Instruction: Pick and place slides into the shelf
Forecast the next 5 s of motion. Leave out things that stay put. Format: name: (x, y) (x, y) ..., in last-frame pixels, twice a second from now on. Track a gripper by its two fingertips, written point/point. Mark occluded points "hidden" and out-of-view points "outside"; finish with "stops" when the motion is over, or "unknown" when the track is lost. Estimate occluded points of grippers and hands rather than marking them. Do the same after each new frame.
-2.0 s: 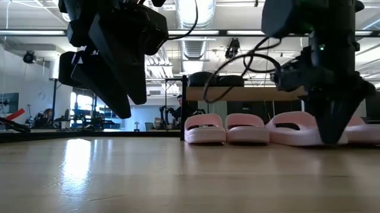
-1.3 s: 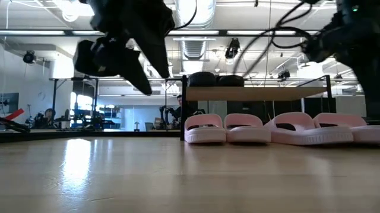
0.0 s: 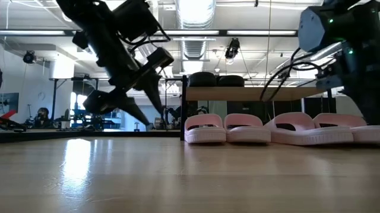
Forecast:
pink slide sandal: (306, 130) (306, 130) (303, 130) (299, 130) (294, 130) (293, 130) (291, 130) stops
pink slide sandal: (351, 130) (351, 130) (350, 130) (347, 130) (344, 130) (343, 130) (339, 130) (336, 130) stops
robot's left gripper: (155, 119)/(167, 109) (162, 117)/(173, 108) (163, 118)/(172, 109) (163, 118)/(171, 109) (162, 118)/(171, 110) (162, 118)/(171, 110) (162, 118)/(171, 110) (162, 118)/(171, 110) (168, 118)/(176, 110) (182, 122)/(191, 114) (203, 104)/(209, 96)
robot's right gripper: (378, 124)/outside (364, 126)/(370, 125) (335, 133)/(337, 133) (324, 119)/(326, 118) outside (362, 124)/(364, 123) (339, 126)/(340, 125) (350, 124)/(351, 124) (352, 110)/(353, 110) outside outside

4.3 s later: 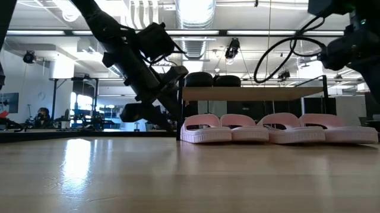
pink slide sandal: (289, 130) (289, 130) (286, 129) (283, 129) (281, 129) (281, 129) (280, 129) (279, 129) (278, 129) (277, 129) (274, 129)
pink slide sandal: (336, 130) (336, 130) (330, 129) (323, 129) (319, 129) (319, 129) (319, 129) (318, 129) (314, 129) (309, 129) (308, 129)
robot's left gripper: (177, 127)/(185, 120) (198, 106)/(204, 97) (205, 114)/(212, 107) (205, 115)/(212, 107) (205, 115)/(213, 107) (188, 107)/(195, 98) (150, 77)/(158, 68) (142, 78)/(149, 69) stops
robot's right gripper: outside outside (378, 149)/outside (357, 144)/(358, 144) (345, 141)/(346, 140) (308, 120)/(309, 121) (316, 142)/(317, 142) (301, 135)/(302, 135) (351, 141)/(352, 141) (337, 142)/(338, 142) (290, 134)/(292, 134)

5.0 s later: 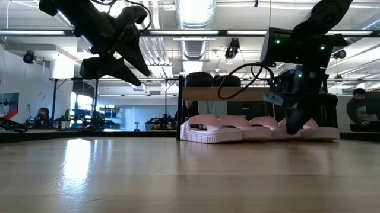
pink slide sandal: (210, 130) (210, 130) (202, 127) (198, 128) (198, 129) (198, 129) (198, 129) (198, 129) (201, 129) stops
robot's left gripper: (143, 80)/(151, 71) (143, 80)/(151, 71) (143, 80)/(150, 71) (133, 89)/(142, 82) (146, 92)/(154, 84) (154, 117)/(160, 109) (174, 125)/(178, 121) (178, 120)/(178, 120) (185, 121)/(185, 121) (170, 122)/(170, 122) (142, 97)/(142, 97)
robot's right gripper: (290, 134)/(292, 134) (268, 135)/(269, 136) (222, 138)/(223, 139) (200, 120)/(201, 121) (197, 115)/(198, 115) (211, 89)/(213, 90) (214, 90)/(215, 90) (217, 97)/(218, 97) (217, 97)/(218, 97) (221, 103)/(222, 104) (220, 122)/(222, 122)

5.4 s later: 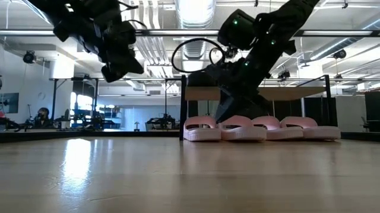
robot's left gripper: (145, 67)/(145, 67) (179, 96)/(179, 96) (221, 108)/(221, 108) (203, 127)/(203, 127) (242, 88)/(242, 88) (269, 110)/(269, 110) (242, 124)/(242, 124) (236, 121)/(236, 121) (224, 82)/(224, 82) (181, 52)/(181, 52) (162, 60)/(162, 60)
robot's right gripper: (217, 120)/(218, 120) (221, 78)/(222, 79) (261, 54)/(262, 55) (264, 53)/(265, 53) (272, 43)/(273, 44) (287, 42)/(288, 43) (290, 44)/(291, 44) (297, 48)/(298, 49) (343, 82)/(344, 82) (349, 113)/(350, 113) (347, 132)/(349, 132)

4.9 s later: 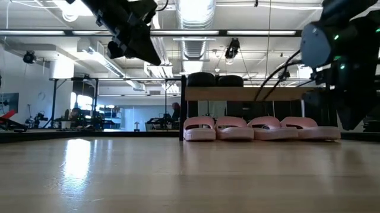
pink slide sandal: (309, 129) (305, 129) (301, 129) stops
robot's left gripper: (163, 58)/(163, 58) (160, 60)/(160, 60) (160, 61)/(160, 61) (164, 54)/(164, 54) outside outside (106, 14)/(106, 14) (95, 52)/(95, 52) (102, 73)/(102, 73) (104, 77)/(104, 77) (104, 77)/(104, 77)
robot's right gripper: (348, 129)/(350, 128) (346, 141)/(348, 141) (320, 133)/(322, 133) (318, 122)/(320, 122) (240, 5)/(240, 6) (302, 17)/(303, 18) (317, 36)/(317, 38) (301, 28)/(300, 29) (300, 54)/(299, 55) (299, 57)/(299, 58) (299, 57)/(299, 58)

